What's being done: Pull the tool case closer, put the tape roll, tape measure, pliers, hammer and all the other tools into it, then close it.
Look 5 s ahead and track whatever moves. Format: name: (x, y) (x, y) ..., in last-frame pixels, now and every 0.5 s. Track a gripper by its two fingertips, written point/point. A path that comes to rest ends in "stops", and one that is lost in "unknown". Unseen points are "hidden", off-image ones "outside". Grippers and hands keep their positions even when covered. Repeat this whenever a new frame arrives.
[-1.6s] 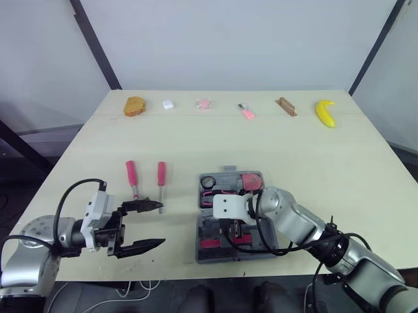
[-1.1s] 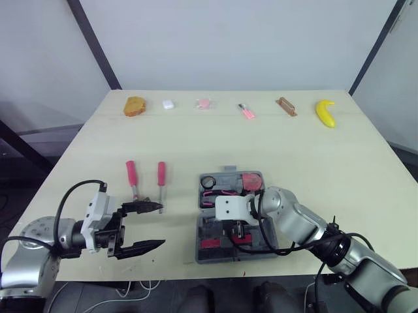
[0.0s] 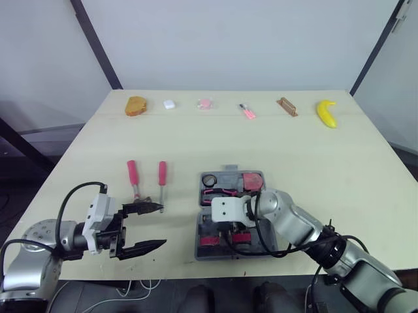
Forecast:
left gripper: (164, 207)/(167, 241) (165, 207)/(168, 240) (166, 207)/(168, 240) (166, 207)/(168, 241) (165, 208)/(167, 241) (165, 208)/(167, 242) (166, 207)/(168, 241) (166, 206)/(169, 239) (153, 200)/(163, 225) (104, 218)/(127, 228) (82, 227)/(108, 233)
right gripper: (219, 220)/(219, 217) (221, 217)/(221, 214) (222, 214)/(222, 211) (222, 215)/(223, 212) (222, 217)/(222, 215) (222, 219)/(222, 217) (221, 219)/(222, 217) (222, 207)/(223, 204) (257, 191)/(258, 189) (321, 225)/(333, 217) (344, 236)/(365, 225)

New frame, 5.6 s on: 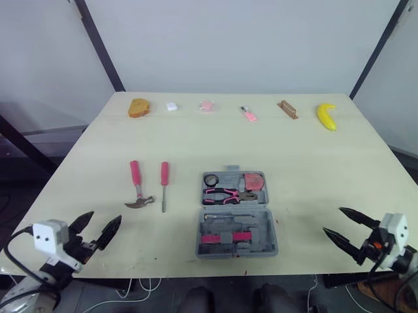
pink-handled claw hammer: (137, 186) (137, 186) (137, 186) (138, 185) (141, 192) (141, 211) (142, 227) stops
left gripper: (94, 211)/(121, 215) (105, 195)/(132, 194) (119, 188)/(142, 185) (133, 189)/(146, 188) (138, 195)/(142, 194) (138, 215)/(143, 214) (137, 231)/(146, 230) (135, 220)/(152, 229) (136, 207)/(151, 228) (144, 214)/(144, 225) (152, 220)/(137, 222)
right gripper: (323, 228)/(339, 208) (297, 222)/(310, 196) (279, 218)/(289, 188) (273, 219)/(283, 187) (271, 223)/(279, 189) (273, 232)/(277, 194) (275, 238)/(276, 199) (272, 235)/(274, 197) (269, 233)/(272, 194) stops

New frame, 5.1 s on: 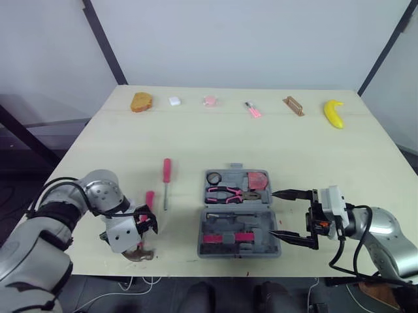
pink-handled claw hammer: (144, 228) (137, 225) (130, 222) (123, 228) (123, 232) (133, 230) (138, 229) stops
left gripper: (154, 222)/(136, 222) (146, 223)/(134, 224) (138, 223)/(133, 226) (140, 224)/(139, 228) (140, 213)/(142, 216) (139, 203)/(143, 205) (138, 200)/(152, 202) (137, 200)/(160, 203) (137, 205)/(156, 204) (140, 206)/(151, 205) (143, 204)/(149, 204)

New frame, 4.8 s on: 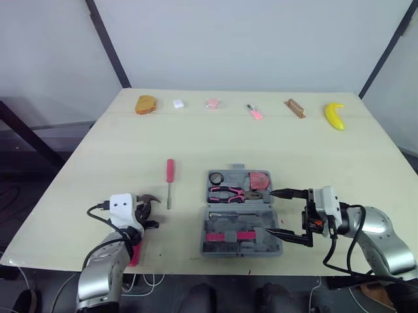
pink-handled claw hammer: (138, 230) (138, 228) (161, 209) (191, 213) (221, 216) (240, 219) (242, 222) (244, 224) stops
left gripper: (143, 205)/(149, 205) (144, 203)/(149, 203) (182, 190)/(185, 192) (213, 201)/(215, 204) (244, 212)/(245, 215) (263, 220)/(263, 224) (263, 222)/(263, 227) (263, 224)/(262, 229) (258, 220)/(258, 225) (254, 217)/(254, 221) (250, 214)/(250, 217)
right gripper: (266, 230)/(268, 193) (265, 229)/(268, 192) (268, 231)/(270, 194) (286, 235)/(288, 199) (304, 239)/(307, 204) (314, 241)/(317, 207) (312, 242)/(316, 207) (309, 241)/(314, 207) (307, 239)/(311, 205) (304, 237)/(309, 203) (302, 234)/(308, 201)

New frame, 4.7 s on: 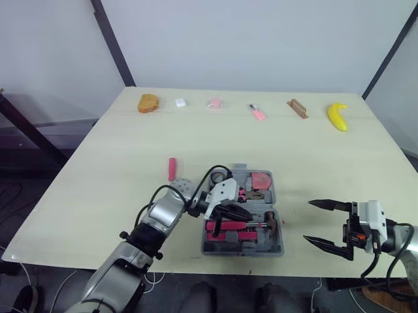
pink-handled screwdriver: (166, 183) (166, 183) (166, 183) (166, 183) (166, 183) (166, 183) (166, 183) (166, 183) (166, 183) (166, 182) (166, 192)
left gripper: (252, 216)/(252, 219) (248, 212)/(248, 215) (244, 209)/(244, 212) (240, 205)/(240, 208) (179, 204)/(191, 212) (143, 201)/(163, 210) (145, 195)/(167, 201) (146, 190)/(170, 192) (151, 185)/(174, 184) (162, 181)/(175, 180) (164, 189)/(170, 189)
right gripper: (303, 236)/(308, 202) (302, 232)/(308, 200) (300, 228)/(308, 197) (298, 224)/(308, 195) (316, 225)/(330, 202) (324, 226)/(339, 205) (315, 227)/(328, 202) (307, 228)/(316, 198) (300, 229)/(307, 197) (297, 229)/(304, 197) (295, 226)/(302, 193)

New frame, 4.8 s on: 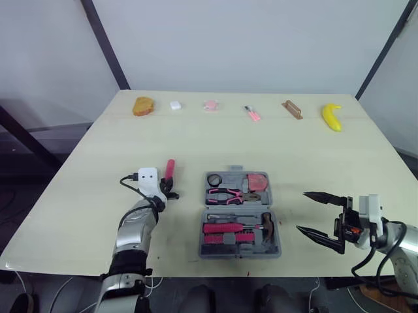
pink-handled screwdriver: (167, 181) (163, 207) (161, 223) (162, 224) (163, 224) (163, 224) (164, 225) (165, 227) (166, 228) (162, 218) (161, 192)
left gripper: (166, 179)/(171, 179) (162, 203)/(168, 203) (158, 212)/(167, 216) (155, 198)/(170, 210) (157, 188)/(169, 210) (170, 195)/(159, 214) (176, 203)/(155, 207) (172, 208)/(158, 211) (169, 214)/(160, 216) (162, 208)/(157, 210) (159, 187)/(157, 191)
right gripper: (296, 226)/(303, 194) (294, 225)/(301, 193) (291, 227)/(297, 194) (288, 234)/(292, 198) (286, 237)/(288, 200) (284, 234)/(285, 198) (281, 235)/(283, 198) (281, 236)/(283, 199) stops

